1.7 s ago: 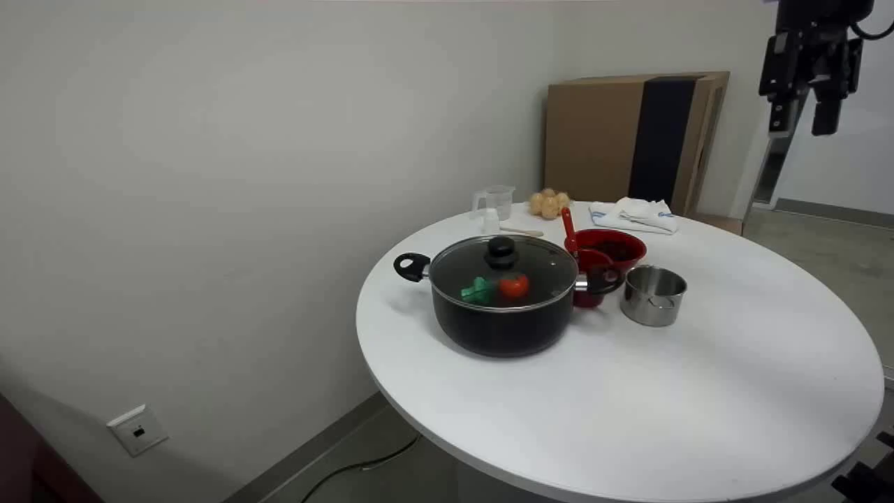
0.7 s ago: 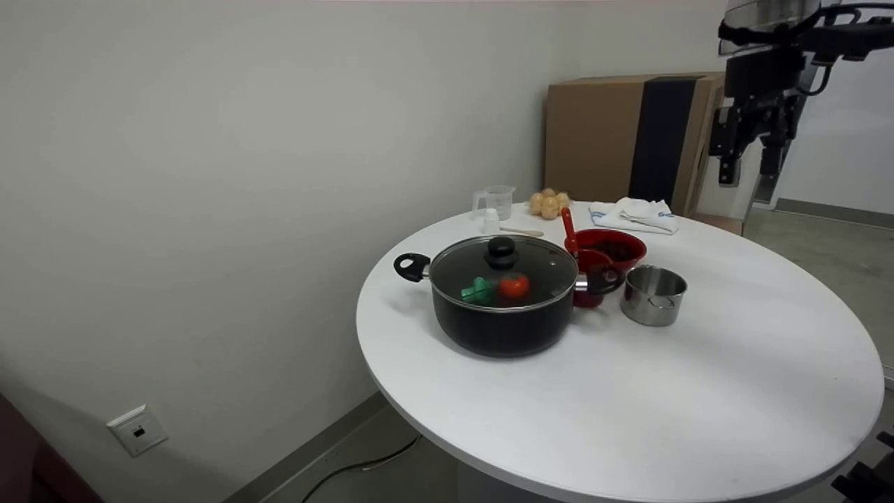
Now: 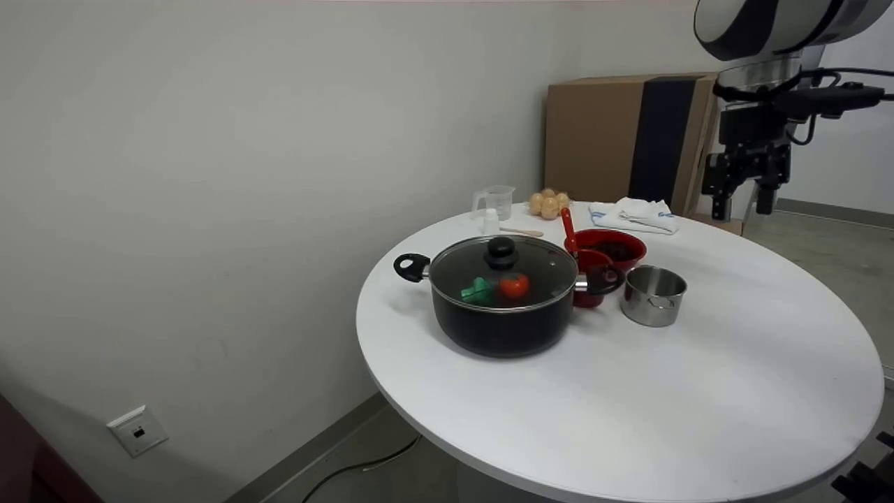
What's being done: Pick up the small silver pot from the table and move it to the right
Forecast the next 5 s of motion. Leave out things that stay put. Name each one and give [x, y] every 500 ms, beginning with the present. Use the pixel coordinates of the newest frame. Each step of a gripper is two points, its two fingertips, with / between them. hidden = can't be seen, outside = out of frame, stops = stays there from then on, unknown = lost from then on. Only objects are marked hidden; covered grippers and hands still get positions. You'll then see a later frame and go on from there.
small silver pot: [654, 296] [654, 296] [654, 296] [649, 294] [641, 290] [650, 275] [676, 246] [695, 207] [702, 193] [705, 198] [697, 218]
gripper: [763, 214]/[723, 224] [751, 229]/[712, 240] [711, 246]/[671, 256] [684, 275]/[652, 284] [662, 286]/[652, 288] [667, 280]/[665, 280] [703, 250]/[701, 250] [737, 205]/[735, 205] [728, 201]/[725, 200] [732, 206]/[729, 205] [727, 221]/[725, 221]

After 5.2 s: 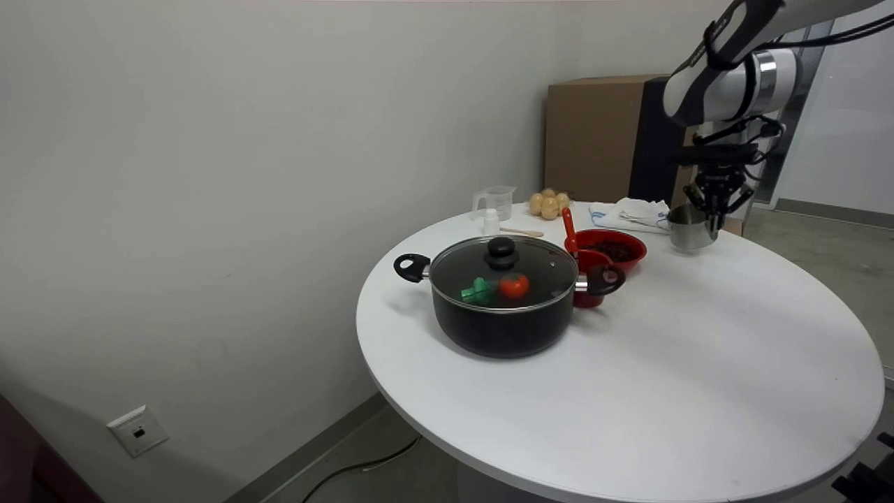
small silver pot: [691, 229] [686, 221] [685, 216] [710, 228] [736, 241] [756, 252] stops
gripper: [715, 231]/[713, 230] [691, 236]/[689, 235] [702, 229]/[701, 228] [716, 242]/[714, 241] [758, 257]/[757, 256] [772, 266]/[771, 265] [773, 271]/[766, 267] [781, 282]/[753, 265] [776, 247]/[739, 225] [768, 204]/[717, 187] [724, 205]/[660, 196]

